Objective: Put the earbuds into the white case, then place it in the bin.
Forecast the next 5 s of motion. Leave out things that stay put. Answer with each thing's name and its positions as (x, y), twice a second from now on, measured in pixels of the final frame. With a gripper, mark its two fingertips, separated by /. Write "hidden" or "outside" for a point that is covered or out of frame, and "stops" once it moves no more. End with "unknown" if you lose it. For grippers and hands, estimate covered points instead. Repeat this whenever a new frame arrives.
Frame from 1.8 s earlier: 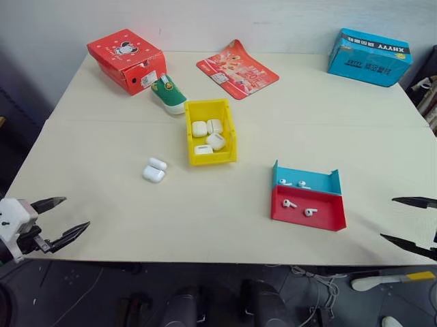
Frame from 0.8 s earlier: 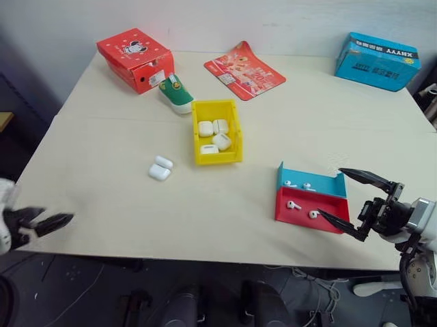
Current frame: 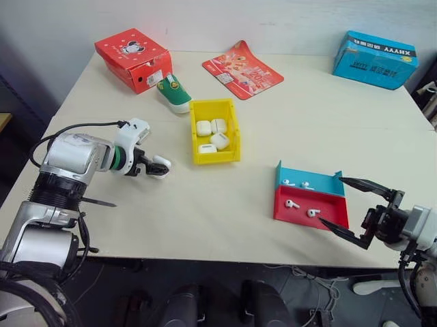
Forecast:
white earbud case: (159, 168) (159, 168) (158, 170) (192, 189) (225, 198) (241, 201) stops
white earbud: (313, 213) (311, 212) (309, 211) (317, 215) (317, 214) (317, 214) (318, 215) stops
left gripper: (158, 164)/(169, 170) (155, 166)/(168, 175) (152, 170)/(165, 181) (189, 180)/(202, 207) (222, 184)/(234, 218) (238, 187)/(250, 221) stops
right gripper: (338, 178)/(318, 217) (340, 181)/(319, 219) (341, 183)/(320, 221) (378, 202)/(354, 236) (378, 204)/(358, 238) (338, 204)/(330, 223) (313, 206)/(314, 216) (312, 210)/(314, 219) (315, 211)/(316, 219) (318, 212)/(321, 220) (316, 210)/(318, 218)

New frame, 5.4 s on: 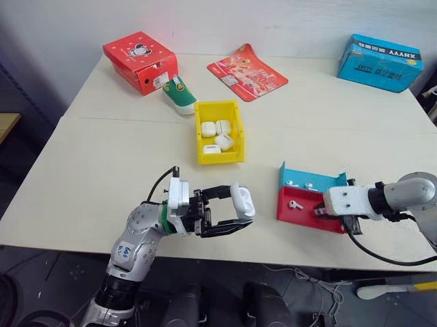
white earbud case: (242, 202) (245, 182) (248, 163) (249, 163) (239, 170) (220, 181) (215, 183) (221, 185) stops
white earbud: (320, 212) (296, 167) (271, 135) (259, 146) (244, 163) (224, 175) (218, 177) (225, 178) stops
left gripper: (239, 189)/(253, 221) (240, 170)/(255, 205) (244, 153)/(258, 190) (245, 154)/(260, 189) (235, 160)/(249, 193) (217, 172)/(230, 201) (212, 175)/(225, 203) (219, 177)/(232, 205) stops
right gripper: (315, 208)/(316, 216) (295, 159)/(295, 167) (273, 122)/(272, 130) (261, 133)/(260, 142) (295, 151)/(290, 161) (366, 169)/(351, 186) (379, 176)/(358, 200) (320, 162)/(313, 174) (316, 174)/(310, 186) (315, 180)/(310, 191) (315, 184)/(311, 193)

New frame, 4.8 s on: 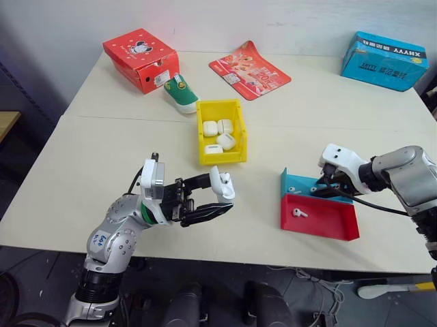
white earbud case: (223, 185) (222, 184) (227, 174) (236, 162) (244, 156) (243, 151) (238, 174) (243, 181) (226, 174) (199, 157) (198, 134)
white earbud: (225, 178) (225, 177) (230, 166) (239, 155) (247, 148) (246, 143) (244, 167) hidden hidden hidden hidden
white earbud: (315, 191) (315, 189) (311, 163) (283, 149) (256, 155) (249, 156) (246, 179) hidden hidden hidden hidden
left gripper: (220, 177)/(234, 205) (220, 176)/(234, 204) (223, 165)/(239, 195) (232, 153)/(248, 183) (240, 146)/(256, 176) (239, 142)/(255, 170) (237, 162)/(247, 192) (240, 169)/(249, 198) (222, 163)/(232, 188) (193, 149)/(206, 170) (174, 136)/(189, 158)
right gripper: (315, 183)/(311, 193) (314, 185)/(311, 192) (309, 161)/(307, 168) (283, 144)/(279, 152) (258, 146)/(254, 155) (251, 143)/(251, 156) (274, 150)/(271, 171) (249, 172)/(246, 179) (285, 170)/(276, 179) (363, 155)/(341, 173) (372, 159)/(342, 186)

